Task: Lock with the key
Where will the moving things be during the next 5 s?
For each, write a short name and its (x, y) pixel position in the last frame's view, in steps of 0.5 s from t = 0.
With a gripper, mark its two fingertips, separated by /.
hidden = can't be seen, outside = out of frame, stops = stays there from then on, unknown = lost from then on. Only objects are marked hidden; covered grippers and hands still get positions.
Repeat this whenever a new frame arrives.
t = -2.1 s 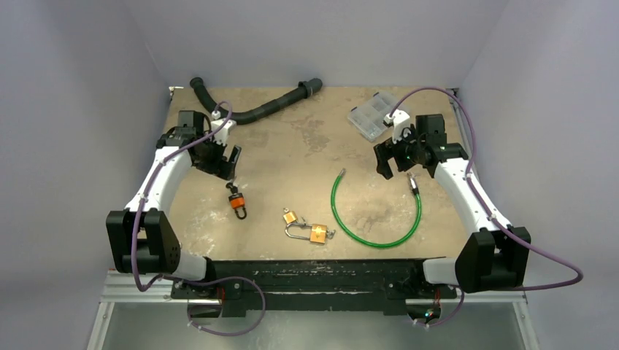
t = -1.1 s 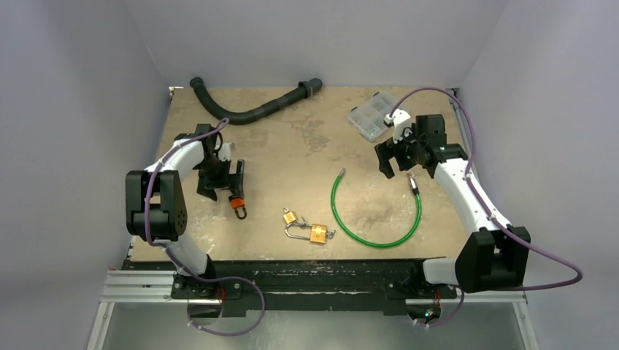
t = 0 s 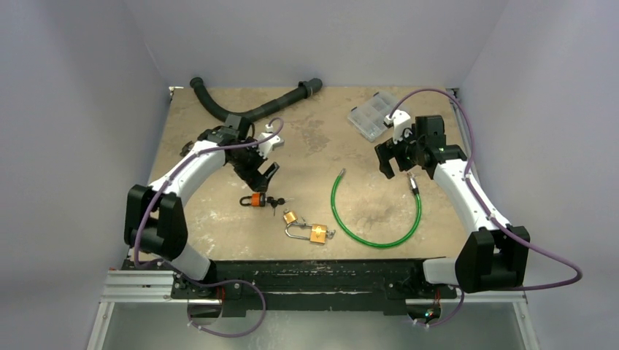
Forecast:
orange padlock: (253, 200) (253, 200) (253, 200) (253, 200) (257, 199) (280, 187) (285, 191) (293, 197) (298, 199) (300, 201) (301, 202)
black-headed keys: (277, 202) (277, 202) (277, 202) (277, 202) (280, 200) (298, 188) (298, 188) (306, 192) hidden hidden hidden
robot's left gripper: (250, 172)/(266, 191) (244, 179)/(245, 205) (254, 183)/(251, 206) (259, 194)/(255, 212) (260, 194)/(259, 205) (285, 181)/(286, 190) (286, 192)/(292, 196) (291, 197)/(296, 200) (304, 203)/(307, 205) stops
robot's right gripper: (381, 168)/(404, 154) (378, 166)/(401, 152) (379, 161)/(402, 142) (378, 162)/(400, 143) (372, 162)/(392, 140) (352, 170)/(366, 140) (325, 191)/(331, 157) (318, 195)/(320, 162) (309, 210)/(305, 185) (308, 208)/(305, 195) (307, 204)/(306, 196)

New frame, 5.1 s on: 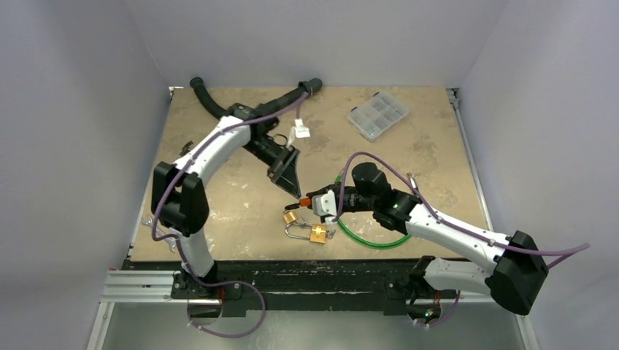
orange padlock: (302, 203) (306, 185) (310, 167) (311, 169) (313, 170) (314, 165) (316, 157) (318, 149) (322, 136) (325, 127) (326, 128)
robot's left gripper: (298, 189)/(301, 195) (273, 140)/(278, 160) (292, 150)/(292, 168) (295, 156)/(295, 167) (301, 163)/(301, 165) (304, 166)/(305, 168) (307, 165)/(307, 167) (305, 144)/(305, 146) (308, 127)/(309, 129) (310, 118)/(310, 120) (312, 120)/(312, 121)
robot's right gripper: (308, 204)/(307, 195) (317, 173)/(320, 164) (316, 173)/(318, 165) (316, 176)/(318, 168) (316, 176)/(318, 168) (317, 180)/(319, 172) (317, 181)/(319, 174) (317, 164)/(323, 142) (322, 153)/(329, 128) (319, 145)/(322, 127) (317, 145)/(319, 134)

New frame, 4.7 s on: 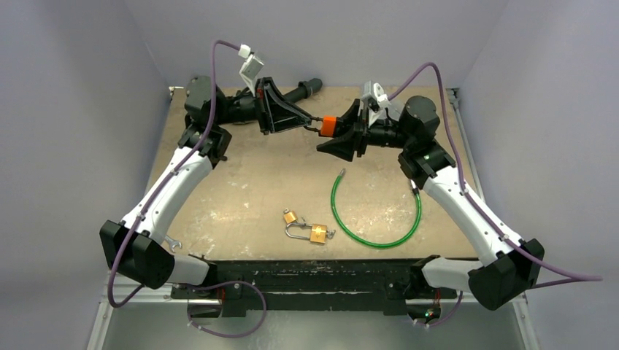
orange padlock: (325, 126) (326, 128) (327, 127) (326, 126) (325, 127) (322, 137) (316, 137) (316, 142) (315, 140) (302, 128) (295, 121)
black-headed keys: hidden hidden hidden hidden hidden (343, 158) hidden (336, 153) (337, 154) (350, 149) (350, 138)
robot's left gripper: (310, 117)/(310, 118) (314, 121)/(314, 123) (319, 121)/(319, 123) (320, 122)/(320, 124) (320, 124)/(321, 126) (313, 130)/(313, 132) (307, 130)/(307, 132) (306, 134)/(307, 136) (306, 134)/(307, 136) (298, 126)/(299, 128) (286, 115)/(287, 116)
robot's right gripper: (317, 146)/(319, 133) (318, 144)/(319, 136) (317, 143)/(318, 137) (316, 143)/(316, 136) (316, 144)/(315, 137) (315, 150)/(315, 137) (327, 152)/(329, 136) (334, 151)/(336, 141) (335, 147)/(336, 144) (344, 144)/(345, 142) (354, 134)/(355, 132)

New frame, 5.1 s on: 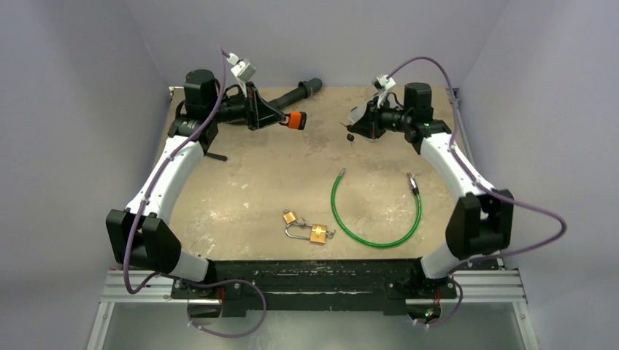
orange padlock: (294, 120) (285, 125) (269, 124) (236, 124) (220, 141) (221, 158) (234, 165) (238, 166) stops
black-headed keys: (349, 133) (322, 125) (295, 137) (263, 152) (256, 161) stops
robot's left gripper: (284, 115)/(285, 116) (277, 120)/(278, 121) (262, 121)/(264, 122) (224, 117)/(226, 117) (209, 135)/(211, 135) (210, 150)/(212, 151) (235, 159)/(236, 160) (241, 160)/(241, 162) (241, 155)/(241, 164) (241, 136)/(246, 152) (263, 146)/(264, 173)
robot's right gripper: (350, 128)/(351, 127) (323, 121)/(324, 120) (297, 133)/(298, 132) (261, 146)/(263, 146) (254, 155)/(255, 155) (254, 154)/(262, 152) (291, 131)/(303, 130) (316, 139)/(329, 137) (320, 140)/(334, 137) (326, 153)/(341, 143) (341, 188)/(353, 169)

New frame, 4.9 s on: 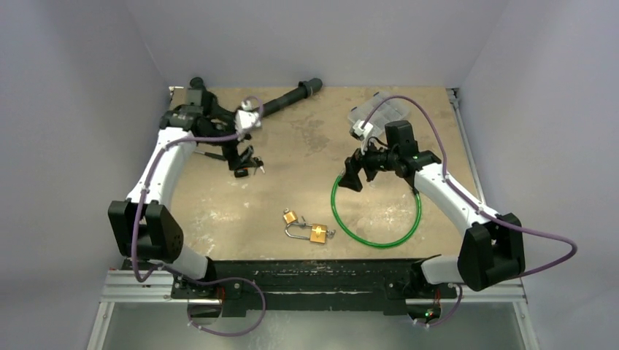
large brass padlock: (309, 233) (309, 233) (309, 233) (309, 233) (309, 233) (310, 230) (311, 222) (311, 222) (310, 216) (310, 202) (312, 198)
robot's left gripper: (251, 138)/(257, 164) (292, 194)/(285, 221) (321, 216)/(314, 245) (317, 219)/(314, 246) (321, 222)/(319, 239) (321, 223)/(319, 239) (320, 213)/(320, 227) (320, 218)/(319, 231) (320, 215)/(319, 227) (319, 198)/(318, 212) (323, 192)/(320, 210)
robot's right gripper: (339, 183)/(352, 164) (348, 204)/(360, 185) (357, 192)/(374, 176) (368, 182)/(388, 169) (373, 181)/(393, 167) (373, 182)/(393, 167) (373, 182)/(393, 167) (373, 182)/(392, 168) (371, 183)/(389, 168) (358, 197)/(370, 181) (338, 192)/(348, 181)

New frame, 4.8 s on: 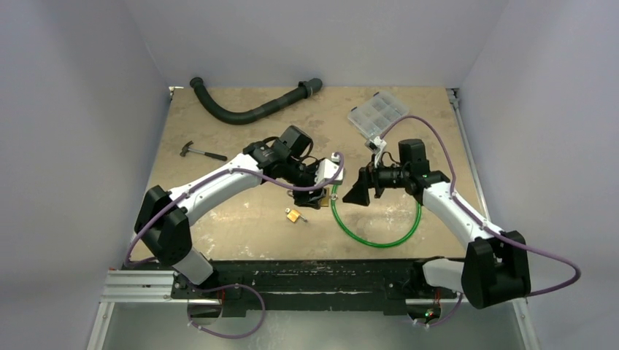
large brass padlock: (312, 198) hidden hidden hidden hidden (329, 179) stops
robot's left gripper: (322, 189)/(320, 206) (327, 189)/(324, 208) (331, 184)/(327, 204) (331, 177)/(329, 197) (331, 174)/(330, 199) (307, 156)/(311, 186) (310, 165)/(311, 183) (315, 175)/(315, 178) (316, 176)/(315, 181) (315, 180)/(314, 182) (315, 181)/(315, 184)
robot's right gripper: (343, 198)/(353, 186) (330, 198)/(335, 189) (325, 191)/(326, 188) (324, 191)/(325, 191) (326, 190)/(326, 190) (333, 185)/(333, 184) (335, 180)/(336, 178) (338, 181)/(338, 177) (337, 177)/(337, 173) (334, 180)/(334, 175) (329, 181)/(330, 176)

